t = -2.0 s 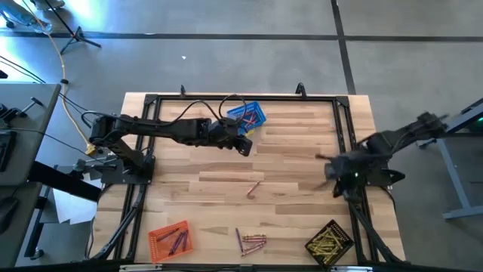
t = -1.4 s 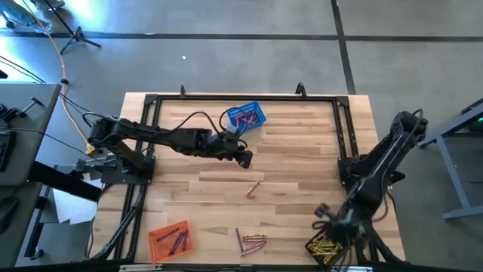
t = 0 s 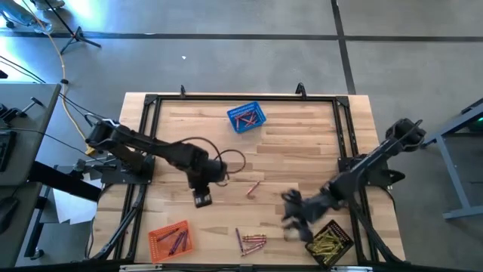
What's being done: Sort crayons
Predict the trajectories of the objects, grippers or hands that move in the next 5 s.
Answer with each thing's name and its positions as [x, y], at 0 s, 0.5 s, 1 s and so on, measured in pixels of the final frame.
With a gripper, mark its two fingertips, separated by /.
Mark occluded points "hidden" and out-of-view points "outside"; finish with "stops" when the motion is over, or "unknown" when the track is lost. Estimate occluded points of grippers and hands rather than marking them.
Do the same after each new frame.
robot's left gripper: [203, 194]/[204, 197] [189, 191]/[189, 195] [179, 181]/[179, 185] [175, 182]/[175, 186] [171, 188]/[172, 192] [170, 192]/[170, 196] stops
robot's right gripper: [284, 229]/[282, 223] [258, 193]/[259, 187] [261, 194]/[265, 190] [251, 197]/[248, 192] [250, 192]/[247, 188] [251, 193]/[247, 189] [251, 193]/[249, 191] [250, 194]/[250, 193] [243, 166]/[243, 166] [243, 111]/[243, 111] [245, 114]/[246, 113]

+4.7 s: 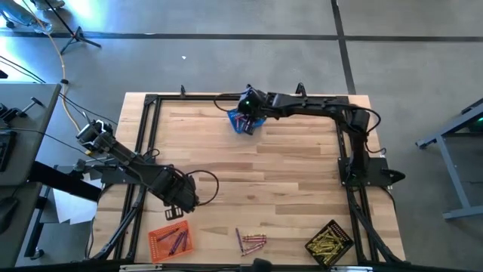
robot's right gripper: [245, 114]/[245, 114] [245, 114]/[247, 111] [252, 157]/[254, 155] [265, 231]/[263, 228] [247, 240]/[246, 237] [253, 236]/[252, 233] [253, 234]/[252, 231] [248, 223]/[248, 223] [269, 222]/[268, 222] [302, 244]/[302, 244] [330, 249]/[330, 248]

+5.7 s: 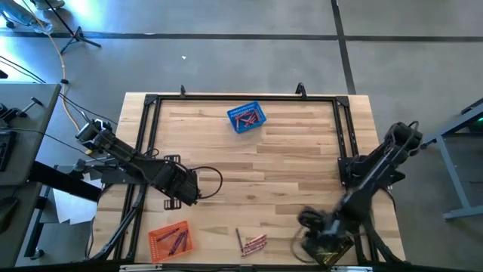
purple crayon: [239, 240] [239, 240] [239, 240] [239, 240] [239, 240] [240, 240] [242, 234] hidden hidden hidden [261, 136]
pink crayon: [255, 240] [255, 240] [255, 240] [255, 240] [255, 240] [257, 239] [263, 235] stops
pink crayon: [255, 244] [255, 244] [255, 244] [255, 244] [255, 244] [257, 243] [265, 239] stops
pink crayon: [257, 246] [257, 246] [257, 246] [257, 246] [257, 246] [259, 245] [268, 241] stops
robot's left gripper: [176, 180]/[176, 184] [171, 180]/[171, 184] [171, 176]/[171, 180] [163, 166]/[164, 170] [159, 164]/[160, 167] [159, 165]/[160, 168] [159, 164]/[160, 168] [162, 160]/[163, 164] [174, 144]/[176, 148] [202, 143]/[204, 146] [231, 139]/[232, 142]
robot's right gripper: [304, 243]/[306, 239] [254, 227]/[255, 223] [246, 224]/[248, 220] [236, 231]/[239, 229] [240, 232]/[244, 230] [239, 240]/[242, 237] [243, 228]/[244, 228] [236, 208]/[236, 208] [250, 168]/[250, 168] [270, 138]/[271, 138] [261, 134]/[261, 134]

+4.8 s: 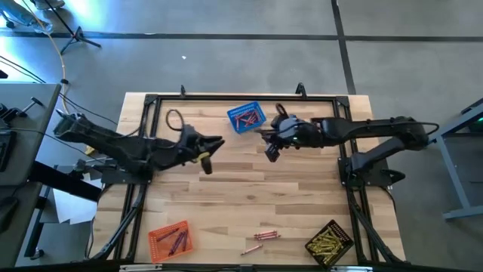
purple crayon: [263, 137] [259, 133] [253, 134] [246, 136] [243, 138] [228, 158] [197, 200] [178, 231] [172, 240] stops
robot's left gripper: [221, 138]/[223, 140] [244, 144]/[246, 146] [246, 142]/[249, 146] [248, 141]/[251, 146] [250, 145]/[250, 146] [240, 144]/[240, 144] [190, 222]/[190, 222] [167, 241]/[168, 242] [163, 244]/[166, 247] [174, 234]/[176, 239] [173, 205]/[173, 211]
robot's right gripper: [265, 137]/[265, 137] [258, 130]/[259, 130] [254, 132]/[255, 131] [246, 136]/[247, 136] [244, 137]/[244, 136] [254, 142]/[255, 137] [271, 152]/[272, 148] [266, 156]/[268, 152] [271, 163]/[273, 159] [279, 203]/[281, 199] [271, 230]/[273, 226]

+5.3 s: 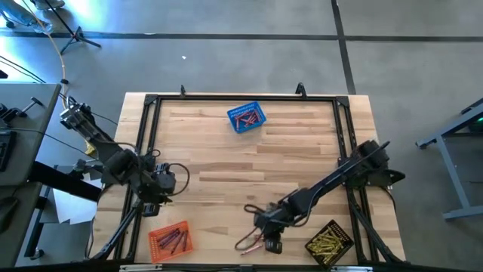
pink crayon: [252, 250] [252, 250] [252, 250] [252, 250] [252, 250] hidden hidden hidden hidden hidden [246, 119]
pink crayon: hidden hidden hidden [263, 227] [262, 221] [261, 212] [259, 204] [257, 195] [255, 187] [253, 180] [251, 174]
pink crayon: hidden hidden hidden hidden hidden hidden hidden [268, 219] [271, 209] [274, 199] [278, 189]
robot's left gripper: [173, 196]/[171, 202] [169, 189]/[168, 195] [168, 188]/[167, 194] [168, 188]/[167, 194] [168, 188]/[167, 194] [168, 188]/[167, 194] [167, 187]/[166, 193] [168, 187]/[166, 193] [170, 183]/[170, 189] [176, 174]/[177, 179] [178, 170]/[179, 175]
robot's right gripper: [265, 239]/[265, 234] [263, 243]/[262, 237] [266, 244]/[265, 238] [269, 246]/[268, 240] [258, 253]/[257, 247] [254, 254]/[253, 249] [250, 251]/[250, 251] [240, 212]/[239, 212] [231, 153]/[231, 153] [247, 109]/[247, 108] [261, 127]/[262, 123]

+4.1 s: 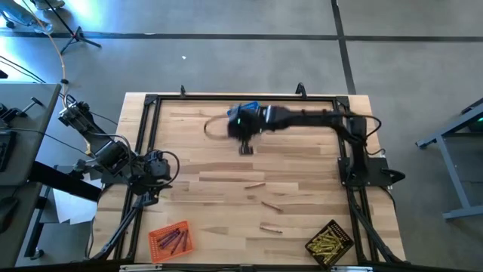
pink crayon: [255, 186] [253, 179] [251, 173] [250, 168] [249, 164] [249, 162] hidden hidden hidden [250, 118] [250, 118]
pink crayon: [272, 206] [275, 197] [278, 188] [280, 181] [282, 174] [284, 169] [285, 164] stops
robot's left gripper: [172, 182]/[171, 187] [176, 173]/[178, 178] [178, 170]/[180, 175] [178, 170]/[180, 174] [176, 174]/[178, 179] [176, 174]/[178, 179] [176, 173]/[178, 178] [177, 172]/[179, 177] [178, 170]/[180, 174] stops
robot's right gripper: [234, 139]/[234, 139] [250, 111]/[250, 109] [267, 138]/[267, 134] [247, 157]/[245, 153] [247, 161]/[246, 157] [248, 160]/[247, 157] [248, 159]/[248, 159] [236, 134]/[236, 133] [250, 116]/[250, 115] [270, 131]/[271, 127] [283, 157]/[284, 154]

